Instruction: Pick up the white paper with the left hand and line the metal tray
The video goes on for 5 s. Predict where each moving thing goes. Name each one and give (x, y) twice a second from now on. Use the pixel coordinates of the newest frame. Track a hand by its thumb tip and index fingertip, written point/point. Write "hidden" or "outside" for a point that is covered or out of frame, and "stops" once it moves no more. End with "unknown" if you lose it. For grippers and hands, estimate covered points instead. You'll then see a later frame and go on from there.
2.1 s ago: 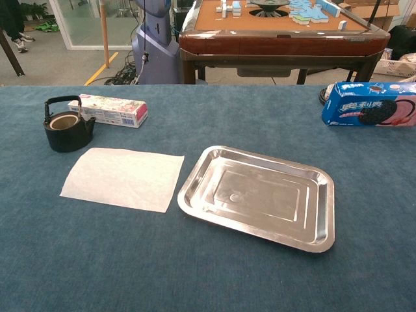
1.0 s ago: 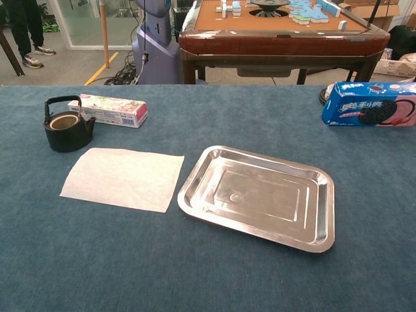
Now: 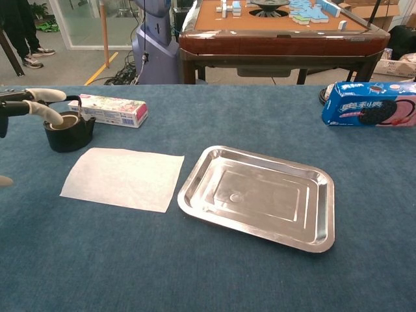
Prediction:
left robot hand: (12, 182)/(62, 122) (42, 181)/(88, 127) (64, 190)/(109, 138) (77, 192)/(117, 146) (70, 195)/(109, 149) (66, 200)/(108, 149) (65, 202)/(109, 142) (67, 199)/(109, 138) (69, 198)/(110, 137) (70, 195)/(108, 136) (68, 196)/(106, 138)

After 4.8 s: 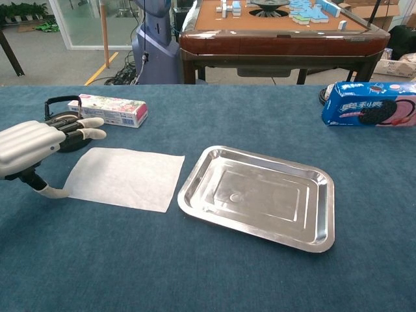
white paper sheet: (125, 179) (125, 179) (126, 179) (130, 179) (133, 177) (135, 173) (136, 170) (137, 167) (141, 164) (144, 164) (146, 167)
left robot hand: (69, 194)/(105, 135) (66, 198)/(106, 142) (70, 199)/(111, 143) (81, 198)/(118, 142) (86, 193)/(119, 142) (91, 185)/(120, 139) (94, 181)/(120, 139) (96, 177)/(120, 138) (96, 174)/(112, 146) (98, 173)/(108, 153) (97, 170)/(101, 159)

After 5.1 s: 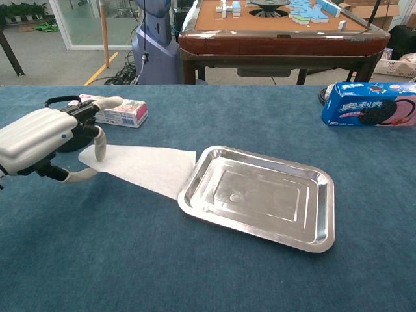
white paper sheet: (147, 168) (148, 173) (148, 175) (135, 175) (134, 164) (126, 189) (183, 197) (214, 183) (219, 168) (224, 157) (244, 148)
left robot hand: (97, 170)/(100, 161) (92, 172)/(98, 169) (88, 159)/(96, 165) (79, 140)/(88, 148) (96, 107)/(109, 118) (133, 75)/(146, 91) (177, 86)/(190, 102) (198, 75)/(211, 91) (198, 74)/(212, 89) (204, 72)/(216, 85) (223, 63)/(235, 76)

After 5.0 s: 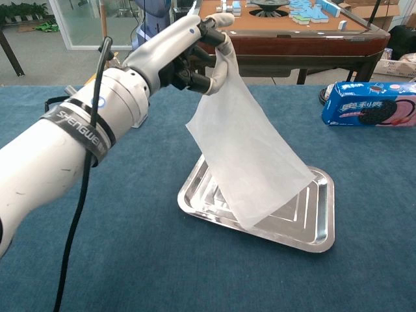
white paper sheet: (244, 148) (239, 144) (207, 151) (187, 152) (181, 158) (163, 167) (174, 185) (194, 186) (209, 195) (228, 190) (233, 189)
left robot hand: (223, 63)/(235, 76) (218, 66)/(229, 77) (183, 82)/(193, 93) (151, 86)/(162, 98) (131, 96)/(143, 108) (110, 108)/(122, 122) (113, 129)/(125, 144) (137, 139)/(149, 154) (153, 151)/(162, 164) (162, 178)/(177, 158) (158, 187)/(178, 153)

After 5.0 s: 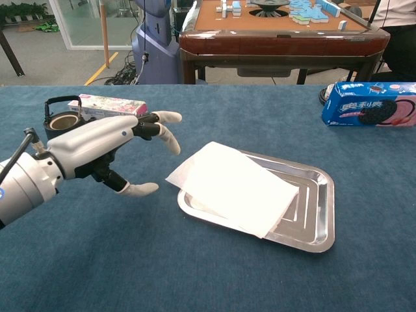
white paper sheet: (233, 189) (233, 189) (233, 189) (233, 189) (233, 189) (232, 190) (240, 194) (248, 197) (249, 198) (248, 201) (254, 206)
left robot hand: (158, 187)/(178, 153) (143, 177)/(177, 144) (167, 180)/(213, 156) (181, 188)/(218, 178) (184, 192)/(213, 186) (183, 196)/(209, 193) (191, 207)/(218, 204) (195, 201)/(222, 196) (187, 193)/(212, 189) (181, 198)/(206, 195) (187, 205)/(211, 202)

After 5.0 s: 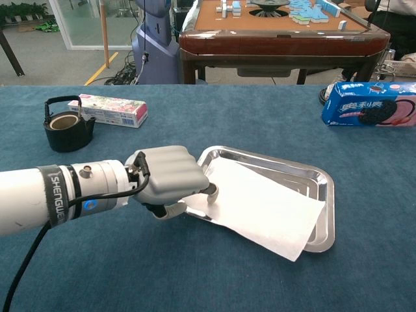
left robot hand: (187, 205)/(211, 202) (189, 199)/(214, 193) (190, 191)/(217, 185) (202, 189)/(231, 183) (205, 182)/(231, 177) (209, 177)/(231, 171) (206, 180)/(227, 174) (205, 182)/(225, 176) (198, 179)/(217, 172) stops

